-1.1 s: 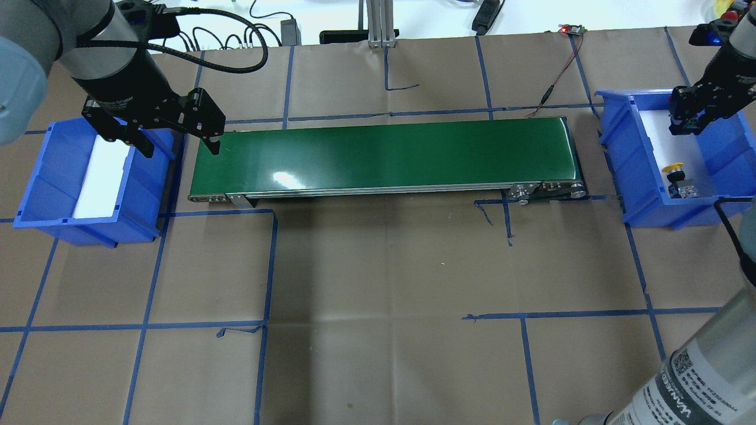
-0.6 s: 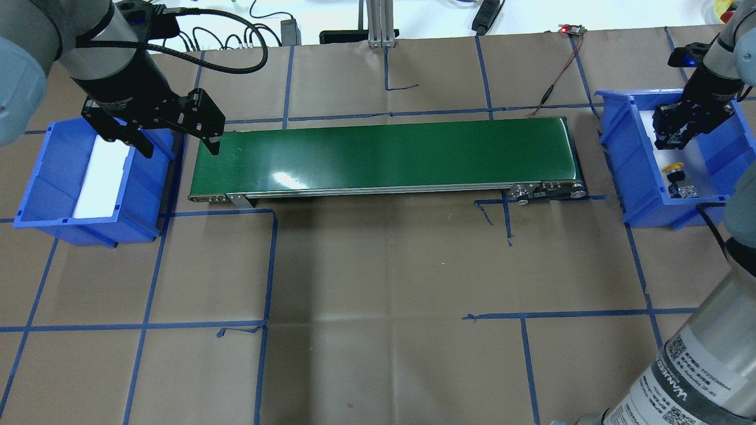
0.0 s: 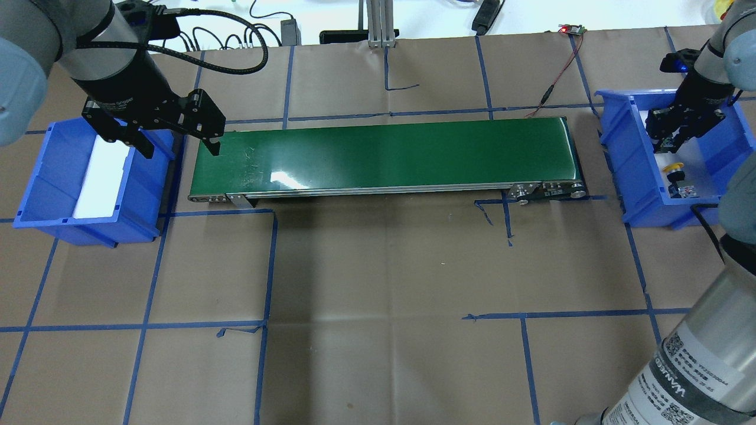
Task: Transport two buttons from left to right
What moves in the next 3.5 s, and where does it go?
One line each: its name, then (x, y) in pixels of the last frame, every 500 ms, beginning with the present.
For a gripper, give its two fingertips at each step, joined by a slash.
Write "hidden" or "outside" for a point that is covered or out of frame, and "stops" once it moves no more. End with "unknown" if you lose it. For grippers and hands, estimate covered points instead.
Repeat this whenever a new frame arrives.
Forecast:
robot's right gripper: (654, 149)/(672, 148) (650, 137)/(691, 136) (682, 94)/(733, 90) (586, 77)/(639, 66) (514, 117)/(574, 114) (517, 162)/(580, 161) (524, 165)/(587, 162) (523, 165)/(586, 163)

